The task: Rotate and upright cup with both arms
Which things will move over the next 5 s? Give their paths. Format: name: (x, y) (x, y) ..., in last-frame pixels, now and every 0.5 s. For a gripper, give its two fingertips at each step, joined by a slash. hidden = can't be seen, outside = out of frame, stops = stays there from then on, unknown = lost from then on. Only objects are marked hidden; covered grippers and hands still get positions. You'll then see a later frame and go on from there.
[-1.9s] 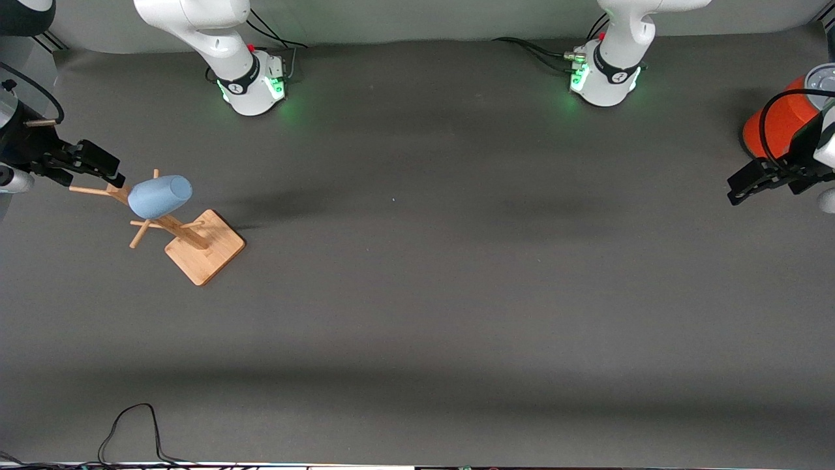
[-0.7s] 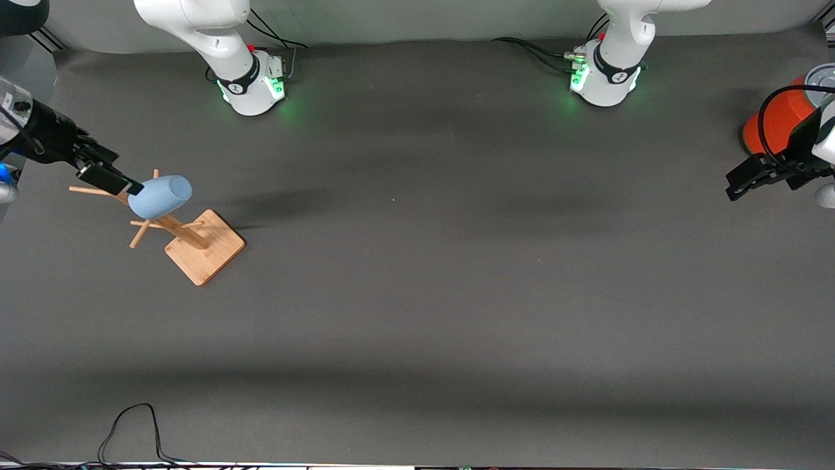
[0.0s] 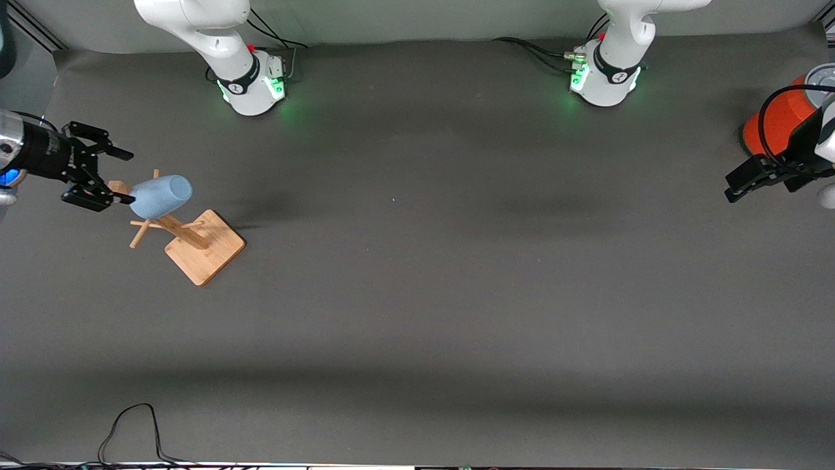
light blue cup: (160, 196) (160, 196) (161, 196) (168, 194) (191, 189) (213, 184) (277, 178) (377, 171) (429, 190) (458, 188) (454, 198)
robot's right gripper: (132, 159)/(134, 199) (146, 169)/(143, 209) (163, 178)/(159, 216) (170, 183)/(167, 214) (168, 183)/(164, 215) (198, 175)/(194, 208) (287, 168)/(287, 200) (369, 165)/(376, 192) (422, 186)/(427, 212) (447, 179)/(453, 203) (442, 184)/(447, 208)

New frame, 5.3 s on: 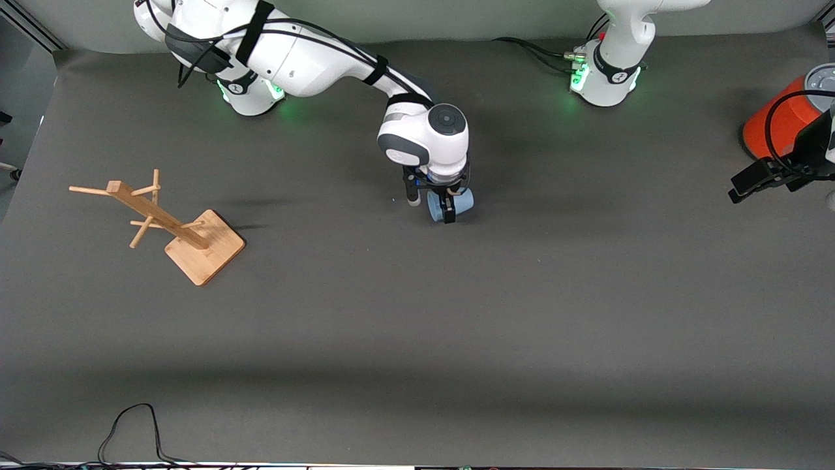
light blue cup: (451, 204) (468, 221) (484, 238) (501, 253) (516, 259) (530, 266) (537, 269) (533, 267) (531, 261) (530, 255) (518, 250)
robot's left gripper: (734, 198)/(787, 188) (734, 198)/(786, 187) (734, 199)/(786, 188) (697, 221)/(751, 214) (588, 270)/(636, 265) (546, 310)/(584, 302) (544, 309)/(579, 298) (543, 286)/(577, 276) (529, 273)/(563, 261) (537, 264)/(551, 259) (544, 261)/(547, 260)
robot's right gripper: (441, 191)/(446, 219) (424, 216)/(434, 248) (332, 263)/(353, 296) (239, 268)/(274, 291) (198, 252)/(244, 262) (119, 243)/(165, 243) (61, 210)/(110, 213) (47, 196)/(91, 202) (68, 199)/(112, 203) (86, 207)/(130, 210) (91, 208)/(135, 210)

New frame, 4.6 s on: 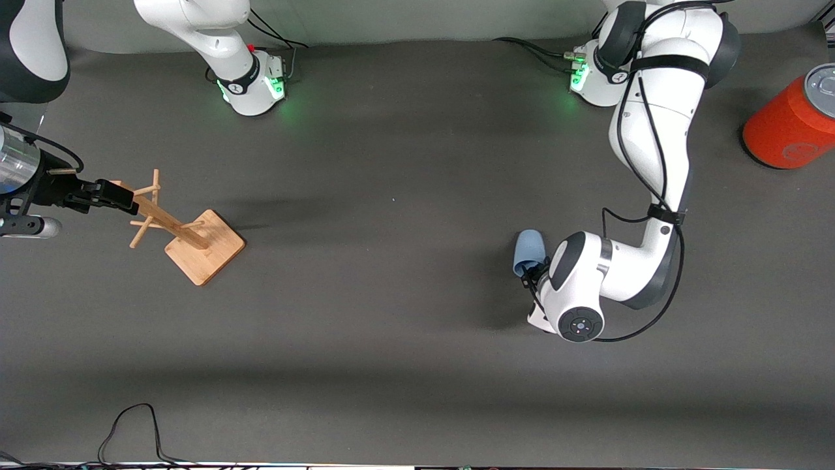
light blue cup: (530, 253) (515, 250) (498, 248) (478, 252) (458, 256) stops
robot's left gripper: (540, 263)/(547, 260) (544, 261)/(547, 260) (512, 246)/(516, 245) (482, 250)/(485, 249) (470, 258)/(472, 257) (464, 262)/(476, 258) (459, 260)/(497, 246) (550, 280)/(599, 271) (683, 260)/(743, 261) (721, 215)/(783, 214) (735, 221)/(790, 216)
robot's right gripper: (89, 208)/(134, 210) (91, 209)/(136, 210) (91, 209)/(136, 210) (91, 208)/(136, 209) (92, 207)/(136, 209) (92, 207)/(136, 209) (92, 207)/(137, 209) (91, 208)/(136, 209) (101, 216)/(148, 214) (108, 220)/(153, 217) (108, 220)/(154, 218)

